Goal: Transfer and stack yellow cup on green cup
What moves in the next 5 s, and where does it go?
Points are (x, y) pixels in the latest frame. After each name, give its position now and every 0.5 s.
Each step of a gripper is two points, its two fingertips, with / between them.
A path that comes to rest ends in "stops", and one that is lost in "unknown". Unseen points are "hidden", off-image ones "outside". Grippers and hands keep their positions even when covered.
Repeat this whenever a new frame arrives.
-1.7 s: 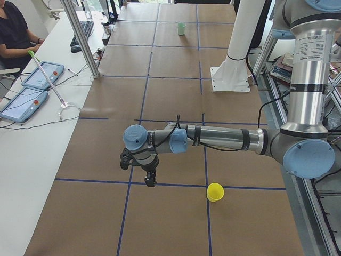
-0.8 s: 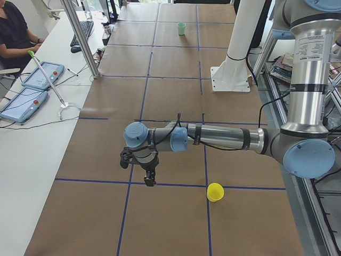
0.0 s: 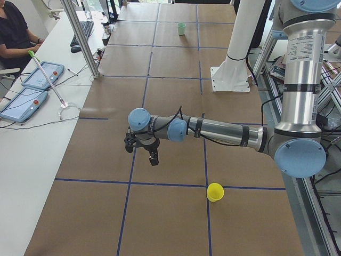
yellow cup: (215, 193) (215, 193) (215, 193) (215, 193) (215, 193) (215, 193) (215, 194) (217, 198) (204, 192) (191, 186) (166, 166)
robot's left gripper: (157, 163)/(157, 147) (162, 160)/(155, 149) (176, 161)/(164, 156) (189, 168)/(174, 168) (205, 172)/(189, 177) (216, 182)/(200, 188) (221, 192)/(206, 199) (225, 202)/(210, 208) (228, 209)/(216, 214) (207, 200)/(194, 201) (162, 172)/(151, 170)
robot's right gripper: (172, 5)/(171, 1) (173, 6)/(171, 2) (175, 7)/(173, 4) (175, 9)/(174, 6) (176, 12)/(174, 9) (177, 13)/(174, 10) (177, 13)/(174, 11) (177, 13)/(174, 11) (177, 12)/(174, 10) (176, 13)/(174, 11) (174, 14)/(172, 12)

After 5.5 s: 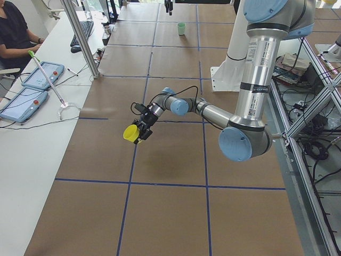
yellow cup: (133, 134) (135, 107) (137, 79) (148, 74) (159, 69) (171, 64) (174, 63) (176, 61) stops
robot's left gripper: (134, 143)/(128, 137) (124, 113)/(124, 106) (134, 87)/(137, 81) (150, 74)/(155, 70) (160, 70)/(166, 66) (166, 70)/(172, 66) (170, 68)/(176, 64) (171, 67)/(177, 63) stops
robot's right gripper: (169, 16)/(166, 14) (163, 24)/(161, 21) (163, 36)/(161, 33) (162, 42)/(162, 39) (165, 45)/(164, 43) (167, 49)/(167, 46) (170, 53)/(170, 50) (174, 57)/(174, 54) (175, 59)/(175, 56) (175, 60)/(174, 58) (175, 61)/(175, 60)

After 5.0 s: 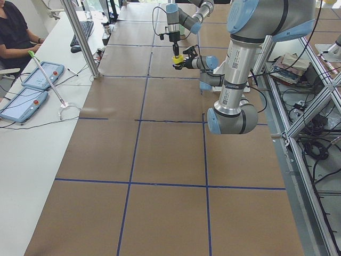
yellow cup: (178, 60) (178, 60) (177, 60) (174, 60) (170, 60) (168, 55) (171, 41) (175, 27) (177, 17) (179, 17) (180, 20)
robot's left gripper: (174, 66)/(179, 62) (174, 66)/(179, 62) (173, 66)/(181, 61) (173, 65)/(181, 61) (173, 65)/(181, 60) (173, 60)/(181, 54) (173, 60)/(180, 52) (170, 68)/(175, 59) (168, 72)/(172, 62) stops
robot's right gripper: (175, 61)/(175, 60) (176, 62)/(176, 61) (175, 62)/(175, 62) (174, 63)/(174, 63) (171, 63)/(171, 63) (163, 55)/(164, 55) (161, 38)/(161, 37) (169, 23)/(170, 22) (178, 16)/(178, 16) stops

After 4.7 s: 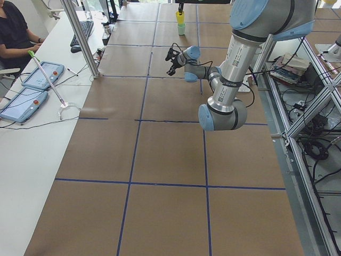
yellow cup: (180, 18) (180, 21) (181, 24) stops
robot's left gripper: (168, 73)/(172, 63) (168, 73)/(172, 63) (167, 76)/(171, 65) (159, 90)/(161, 80) (149, 112)/(153, 101) (140, 139)/(147, 127) (132, 163)/(141, 148) (147, 177)/(152, 159) (159, 183)/(161, 164) (160, 182)/(162, 163) (159, 177)/(161, 158)
robot's right gripper: (180, 17)/(180, 17) (180, 18)/(180, 17) (178, 19)/(180, 16) (173, 17)/(175, 13) (168, 14)/(169, 10) (164, 12)/(165, 7) (162, 6)/(162, 1) (165, 7)/(165, 2) stops

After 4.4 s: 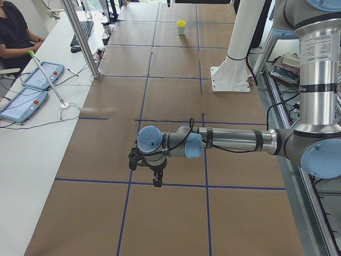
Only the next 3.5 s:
robot's right gripper: (168, 8)/(168, 4) (167, 7)/(167, 3) (169, 6)/(170, 2) (171, 6)/(171, 1) (171, 6)/(171, 1) (171, 5)/(171, 1) (173, 6)/(172, 1) (175, 5)/(175, 1)

